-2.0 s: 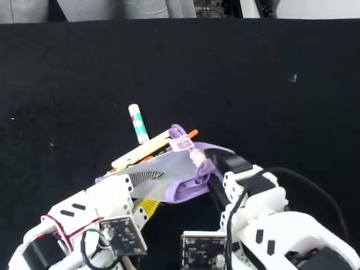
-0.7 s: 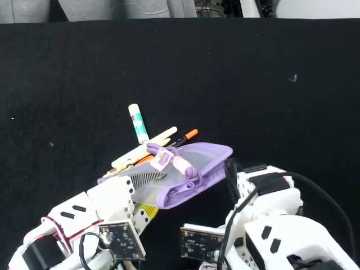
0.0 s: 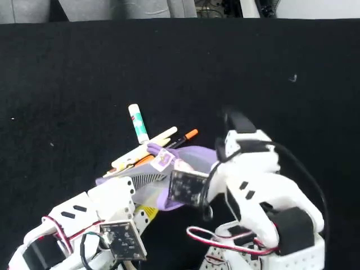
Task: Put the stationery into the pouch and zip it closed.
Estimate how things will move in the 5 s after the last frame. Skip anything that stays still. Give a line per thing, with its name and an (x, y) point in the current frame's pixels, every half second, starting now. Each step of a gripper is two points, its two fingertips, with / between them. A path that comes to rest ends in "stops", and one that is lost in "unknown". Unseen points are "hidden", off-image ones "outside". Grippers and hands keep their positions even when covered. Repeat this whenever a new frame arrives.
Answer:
purple mesh zipper pouch: (167, 177) (168, 180) (169, 183) (168, 185) (166, 188) (163, 184) (158, 182) (152, 182) (152, 183) (151, 183) (154, 180)
left gripper: (168, 175)/(173, 191) (171, 178)/(175, 192) (174, 181)/(177, 192) (173, 182)/(177, 194) (172, 184)/(177, 195) (171, 182)/(176, 194) (170, 179)/(176, 191) (170, 177)/(176, 189) (168, 176)/(173, 187) (162, 178)/(168, 188) (158, 177)/(164, 188)
right gripper: (226, 110)/(218, 140) (200, 136)/(201, 167) (174, 162)/(183, 194) (167, 181)/(175, 203) (163, 197)/(170, 207) (181, 181)/(186, 192) (213, 159)/(217, 172) (233, 152)/(237, 163) (237, 149)/(239, 158) (251, 140)/(248, 150) (259, 136)/(253, 146)

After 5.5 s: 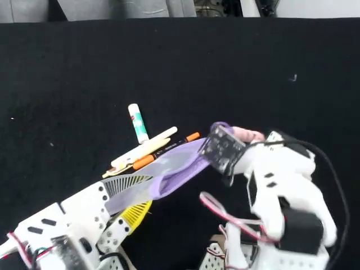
purple mesh zipper pouch: (157, 177) (172, 180) (179, 180) (203, 164) (215, 156) stops
pale yellow pen: (138, 158) (138, 158) (138, 158) (138, 158) (138, 158) (139, 156) (138, 152) (131, 142) (125, 132) (129, 132) (140, 138)
black and orange marker: (166, 151) (166, 151) (166, 151) (166, 151) (166, 151) (167, 150) (165, 146) (153, 137) (141, 128) (136, 125) (136, 125)
cream white pen: (145, 147) (145, 147) (145, 147) (145, 147) (145, 147) (145, 145) (145, 141) (139, 133) (133, 125) (130, 122) (130, 122)
white and green glue stick: (138, 124) (138, 124) (138, 124) (138, 124) (138, 124) (138, 124) (138, 124) hidden hidden hidden (119, 99)
left gripper: (154, 177)/(160, 188) (153, 176)/(177, 218) (131, 173)/(167, 226) (101, 136)/(145, 164) (112, 129)/(144, 142) (126, 139)/(147, 153) (124, 142)/(143, 156) (120, 136)/(136, 148) (116, 131)/(129, 140) (116, 132)/(132, 142) (120, 139)/(140, 151)
right gripper: (267, 132)/(258, 143) (262, 127)/(254, 141) (266, 125)/(255, 140) (285, 122)/(270, 137) (292, 123)/(276, 137) (289, 127)/(275, 139) (287, 128)/(274, 140) stops

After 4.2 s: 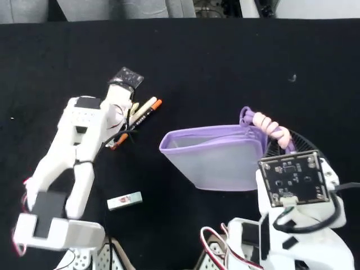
pale yellow pen: (122, 128) (133, 134) (145, 138) (156, 137) (156, 137) (156, 137) (155, 137) (142, 116) (138, 103) (137, 95) (152, 95)
left gripper: (114, 128)/(127, 137) (118, 135)/(135, 146) (123, 140)/(145, 151) (134, 135)/(162, 139) (144, 131)/(173, 131) (146, 133)/(166, 135) (151, 132)/(159, 132) (137, 110)/(146, 110) (133, 99)/(145, 97) (132, 92)/(149, 89) (147, 91)/(164, 89)
right gripper: (285, 128)/(273, 140) (285, 128)/(273, 140) (286, 130)/(273, 141) (289, 137)/(275, 149) (288, 136)/(275, 149) (284, 136)/(271, 148) (278, 136)/(266, 147) stops

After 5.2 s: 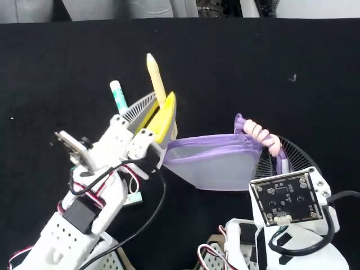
pale yellow pen: (162, 97) (173, 113) (130, 124) (156, 136) (150, 129) (149, 111) (179, 123) (190, 157) hidden hidden hidden
left gripper: (157, 92)/(173, 92) (167, 107)/(184, 109) (135, 113)/(148, 119) (161, 125)/(173, 134) (154, 119)/(166, 127) (151, 103)/(167, 107) (178, 116)/(192, 121) (197, 132)/(213, 145) (160, 103)/(183, 114) (119, 80)/(146, 83) (121, 97)/(141, 104)

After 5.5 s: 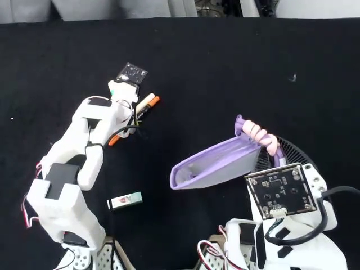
black and orange marker: (134, 121) (132, 122) (130, 124) (130, 125) (133, 119) (142, 100) (152, 85) (156, 104) (183, 127) (204, 140) (213, 154)
cream white pen: (128, 118) (118, 115) (107, 112) (101, 110) (101, 110) hidden (101, 110) stops
white and green glue stick: (116, 99) (108, 96) (100, 94) (95, 92) stops
left gripper: (122, 114)/(137, 125) (121, 117)/(136, 127) (120, 119)/(135, 130) (124, 122)/(136, 130) (129, 117)/(136, 122) (136, 100)/(146, 105) (148, 91)/(162, 96) (157, 110)/(175, 117) (181, 129)/(198, 139) (199, 139)/(214, 151) (211, 146)/(225, 160)

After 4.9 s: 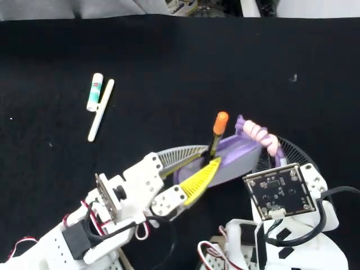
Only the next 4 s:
cream white pen: (101, 110) (101, 110) (101, 110) (101, 110) (101, 110) (101, 110) hidden hidden (129, 70)
left gripper: (209, 146)/(220, 157) (211, 139)/(228, 156) (124, 83)/(145, 88) (99, 77)/(119, 77) (101, 87)/(119, 87) (102, 92)/(118, 93) (104, 92)/(115, 93) (111, 76)/(120, 78) (129, 47)/(142, 46)

